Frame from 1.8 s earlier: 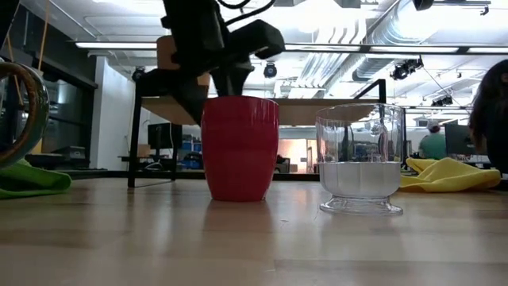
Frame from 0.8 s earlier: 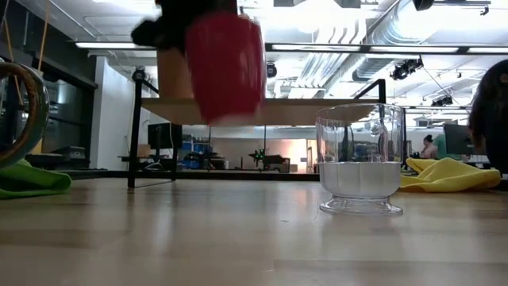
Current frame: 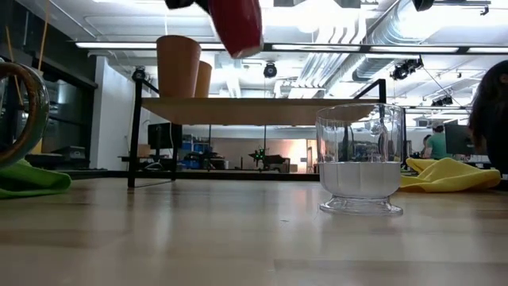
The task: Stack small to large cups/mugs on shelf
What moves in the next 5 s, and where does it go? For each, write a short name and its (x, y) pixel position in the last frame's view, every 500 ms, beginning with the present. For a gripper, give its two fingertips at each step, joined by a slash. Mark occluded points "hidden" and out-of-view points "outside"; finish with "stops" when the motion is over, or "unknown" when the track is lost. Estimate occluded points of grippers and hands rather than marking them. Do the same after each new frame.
glossy red cup: (237, 22) (232, 64) (232, 72) (232, 80) (234, 85) stops
robot's left gripper: (224, 24)/(224, 23) (220, 60)/(221, 60) (221, 72)/(221, 72) (221, 77)/(221, 77) (221, 77)/(224, 77) (224, 76)/(227, 76) (225, 73)/(228, 73) (224, 56)/(228, 55) (257, 27)/(257, 27) (260, 60)/(260, 60) (248, 66)/(248, 66)

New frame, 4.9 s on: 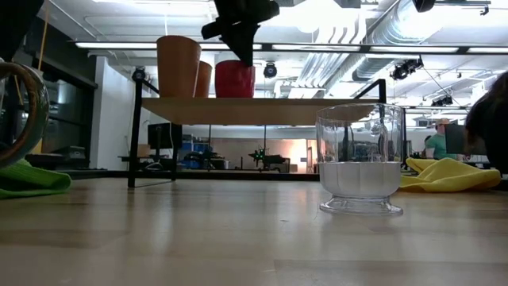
robot's left gripper: (250, 65)/(250, 65) (244, 68)/(244, 68) (241, 68)/(241, 68) (237, 69)/(237, 69) (247, 61)/(247, 61) outside outside outside outside outside outside

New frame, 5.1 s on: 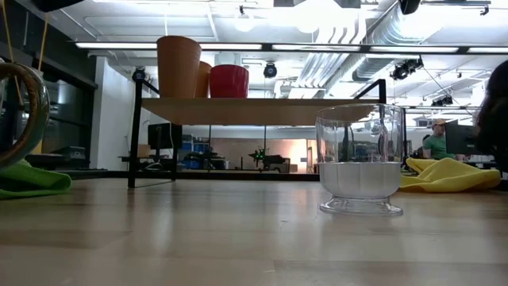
large green ceramic mug: (12, 116) (12, 116) (12, 116) (9, 114) (20, 119) (35, 126) (41, 129) (41, 129) (43, 121) (51, 84) (111, 2)
robot's left gripper: outside outside outside outside outside (74, 100)/(70, 99) (70, 103)/(55, 99) (72, 121)/(44, 119) (78, 127)/(58, 128) (76, 121)/(73, 121) outside

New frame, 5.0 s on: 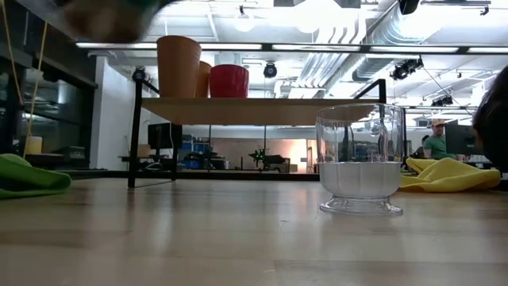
large green ceramic mug: (111, 2) (233, 2) (231, 43) (232, 51) (231, 58) (231, 65) (232, 67) stops
robot's left gripper: outside outside (215, 48)/(217, 47) (218, 54)/(219, 53) (211, 57)/(213, 57) (215, 59)/(218, 58) (214, 59)/(219, 58) (212, 60)/(221, 57) (213, 59)/(224, 56) (220, 58)/(231, 54) (218, 57)/(229, 55)

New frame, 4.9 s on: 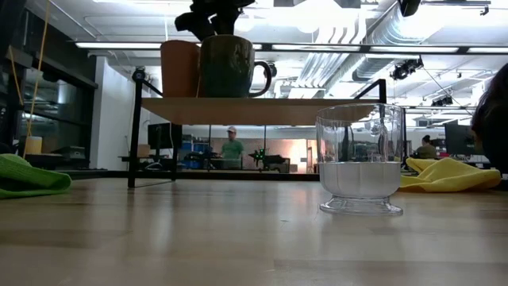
robot's left gripper: (218, 57)/(230, 55) (226, 50)/(237, 47) outside outside outside outside outside outside outside stops

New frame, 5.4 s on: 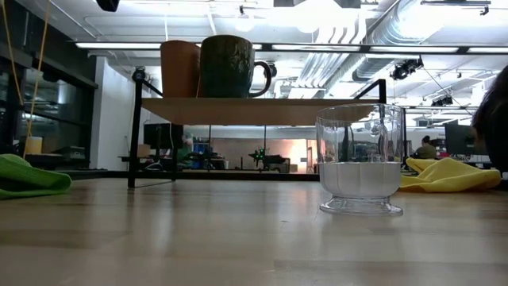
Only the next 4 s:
robot's right gripper: outside outside outside outside outside outside outside outside (334, 28)/(334, 28)

